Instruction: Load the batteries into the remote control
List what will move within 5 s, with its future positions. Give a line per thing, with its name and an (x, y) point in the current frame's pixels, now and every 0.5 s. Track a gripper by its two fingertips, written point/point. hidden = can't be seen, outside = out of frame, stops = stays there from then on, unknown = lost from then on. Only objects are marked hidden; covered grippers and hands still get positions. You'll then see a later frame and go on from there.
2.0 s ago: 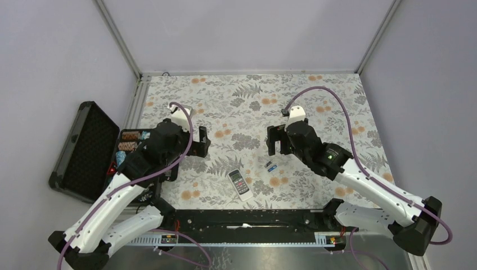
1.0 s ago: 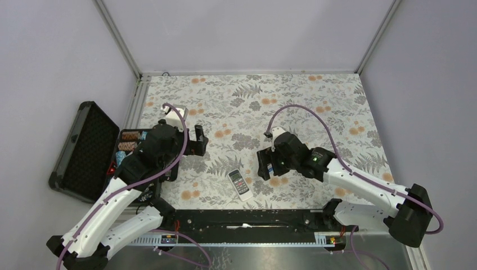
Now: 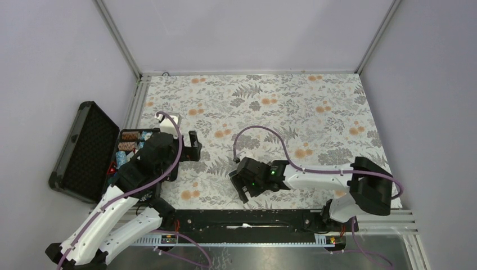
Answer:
white remote control: (240, 184) (240, 184) hidden hidden hidden (248, 165) (241, 162) (235, 161) (233, 158) (231, 157) (230, 161)
robot's left gripper: (177, 142)/(201, 144) (176, 142)/(200, 144) (176, 142)/(200, 144) (178, 143)/(201, 144) (193, 148)/(213, 147) (209, 152)/(222, 149) (219, 151)/(226, 149) (224, 146)/(225, 145) stops
robot's right gripper: (241, 198)/(257, 187) (236, 196)/(251, 186) (239, 197)/(252, 188) (241, 195)/(252, 188) (248, 190)/(259, 183) (248, 178)/(258, 173) (242, 175)/(248, 171) (239, 171)/(241, 169) (237, 169)/(237, 168) (235, 167)/(235, 165) (232, 171)/(233, 169)

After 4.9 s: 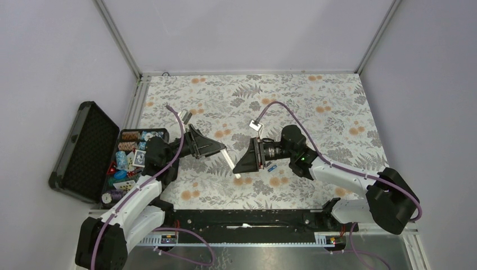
white remote control: (230, 161) (230, 162) (229, 162) (228, 162) (226, 163) (226, 163) (227, 162) (233, 161) (233, 170) (233, 176) (234, 179)
white battery cover: hidden hidden hidden hidden hidden hidden hidden (244, 172) (244, 180) (244, 186) (246, 189)
robot's left gripper: (226, 146)/(225, 144) (226, 146)/(225, 145) (224, 147)/(225, 145) (220, 150)/(222, 146) (218, 153)/(222, 148) (217, 153)/(221, 147) (216, 153)/(223, 144) (216, 153)/(223, 148) (218, 156)/(223, 155) (224, 164)/(227, 167) (228, 171)/(228, 174)
robot's right gripper: (233, 171)/(233, 169) (232, 172)/(233, 169) (233, 172)/(238, 166) (228, 176)/(237, 165) (227, 174)/(235, 167) (230, 170)/(232, 169) (232, 172)/(234, 170) (240, 168)/(242, 166) (242, 177)/(243, 176) (241, 183)/(241, 182) (244, 188)/(243, 186)

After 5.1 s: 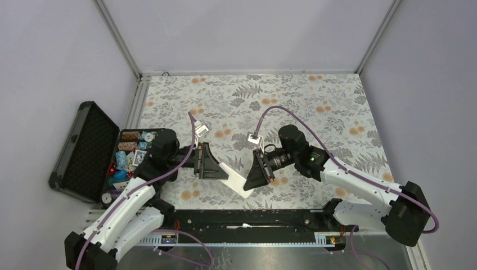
white remote control: (235, 180) (235, 180) (233, 171) (232, 160) (232, 154) (233, 151) (233, 151) (232, 150) (229, 146) stops
white battery cover: (246, 189) (246, 189) (246, 179) (246, 165) (246, 158) (247, 154) (248, 154) (250, 153) (254, 147) (258, 145) (258, 143)
robot's left gripper: (228, 172)/(229, 175) (229, 173)/(229, 174) (229, 167)/(229, 168) (225, 156)/(225, 156) (225, 151)/(225, 150) (224, 147)/(224, 147) (224, 146)/(224, 146) (223, 147)/(223, 147) (220, 143)/(220, 143) (218, 145)/(219, 145) (216, 146)/(217, 145)
robot's right gripper: (243, 188)/(243, 186) (244, 188)/(243, 186) (243, 185)/(245, 178) (247, 172)/(254, 167) (245, 159)/(252, 158) (243, 153)/(248, 153) (244, 152)/(247, 152) (248, 154)/(250, 153) (252, 152)/(252, 152) (256, 149)/(256, 149) (260, 151)/(260, 151)

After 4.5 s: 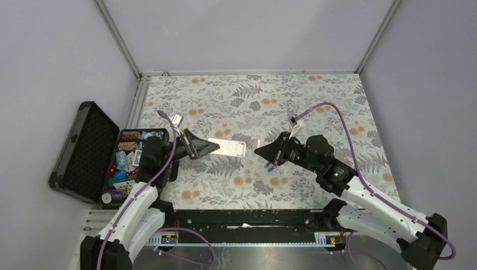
robot's right gripper: (256, 150)/(256, 150) (260, 151)/(260, 151) (257, 144)/(257, 144) (256, 142)/(256, 142) (257, 141)/(257, 141) (259, 142)/(259, 142) (259, 144)/(260, 144) (260, 145)/(262, 147) (262, 145)/(266, 147) (266, 144)/(271, 147) (271, 145)/(278, 147)

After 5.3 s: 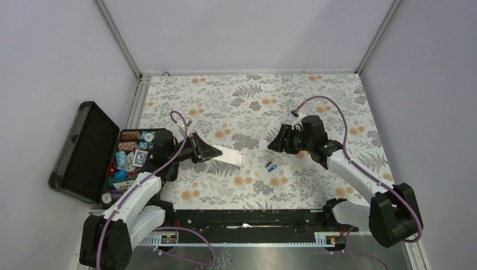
white remote control: (227, 156) (232, 159) (236, 162) (238, 165) stops
robot's left gripper: (221, 153)/(222, 152) (226, 155)/(227, 154) (234, 159)/(235, 158) (235, 162)/(238, 160) (227, 170)/(236, 164) (217, 172)/(231, 166) (212, 167)/(227, 162) (223, 157)/(227, 155) (229, 155)/(229, 155) stops
robot's right gripper: (268, 147)/(276, 147) (263, 155)/(272, 153) (263, 158)/(272, 156) (265, 161)/(274, 159) (265, 162)/(275, 161) (265, 164)/(275, 163) (263, 169)/(272, 167) (262, 173)/(262, 173) (257, 176)/(257, 176) (254, 180)/(254, 180) (251, 175)/(251, 175)

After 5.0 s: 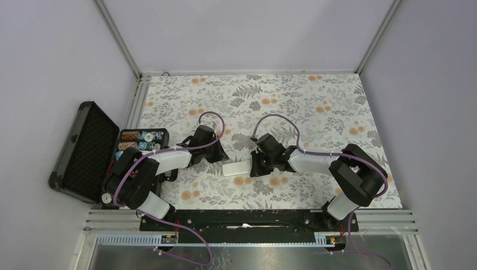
robot's left gripper: (228, 158)/(228, 158) (226, 162)/(226, 162) (227, 170)/(227, 170) (233, 179)/(233, 179) (240, 179)/(241, 179) (226, 176)/(226, 176) (222, 172)/(222, 172) (228, 168)/(228, 168) (234, 173)/(235, 173) (237, 177)/(237, 177) (230, 178)/(231, 178)
robot's right gripper: (251, 175)/(251, 175) (247, 167)/(247, 167) (244, 162)/(244, 162) (246, 160)/(246, 160) (255, 158)/(255, 158) (253, 159)/(253, 159) (246, 158)/(246, 158) (243, 162)/(243, 162) (250, 168)/(250, 168) (255, 173)/(255, 173) (255, 171)/(255, 171)

